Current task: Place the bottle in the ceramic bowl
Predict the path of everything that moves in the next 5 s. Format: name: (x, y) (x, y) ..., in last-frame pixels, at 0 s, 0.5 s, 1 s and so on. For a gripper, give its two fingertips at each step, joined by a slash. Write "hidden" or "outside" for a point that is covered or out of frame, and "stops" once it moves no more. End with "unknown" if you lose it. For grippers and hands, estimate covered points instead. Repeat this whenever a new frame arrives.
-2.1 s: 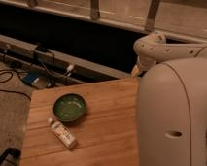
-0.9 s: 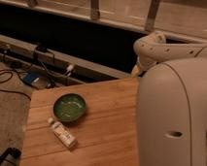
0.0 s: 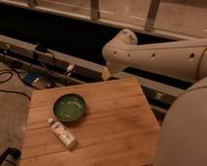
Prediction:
robot's right gripper: (105, 79)/(124, 67) (85, 94)/(103, 78) (84, 95)/(102, 79) (78, 102)/(95, 84) (69, 118)/(87, 98) (53, 137)/(71, 114) (53, 138)/(70, 114) (51, 139)/(68, 115) (55, 144)/(72, 120) (62, 146)/(80, 125) (59, 147)/(76, 126)

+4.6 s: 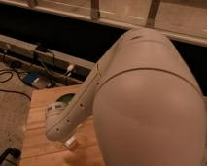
small white bottle: (63, 134) (63, 134) (63, 133) (62, 134) (60, 134) (62, 135) (62, 133) (61, 130) hidden (65, 106) (67, 104)
robot's right gripper: (61, 147)/(79, 126) (59, 147)/(76, 126) (57, 145)/(74, 125) (56, 146)/(72, 127) (59, 144)/(69, 132) (64, 140)/(65, 138) (65, 137)/(66, 136) (65, 128)/(66, 127) (65, 116)/(66, 115) (68, 107)/(69, 106) (69, 107)/(70, 106)

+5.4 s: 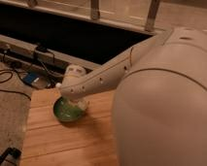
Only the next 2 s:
small white bottle: (74, 98) (72, 95) (65, 98) (64, 99) (65, 101)
robot's right gripper: (77, 100)/(78, 99) (77, 96)/(78, 95) (66, 101)/(67, 99) (63, 106)/(70, 95) (60, 110)/(72, 91)

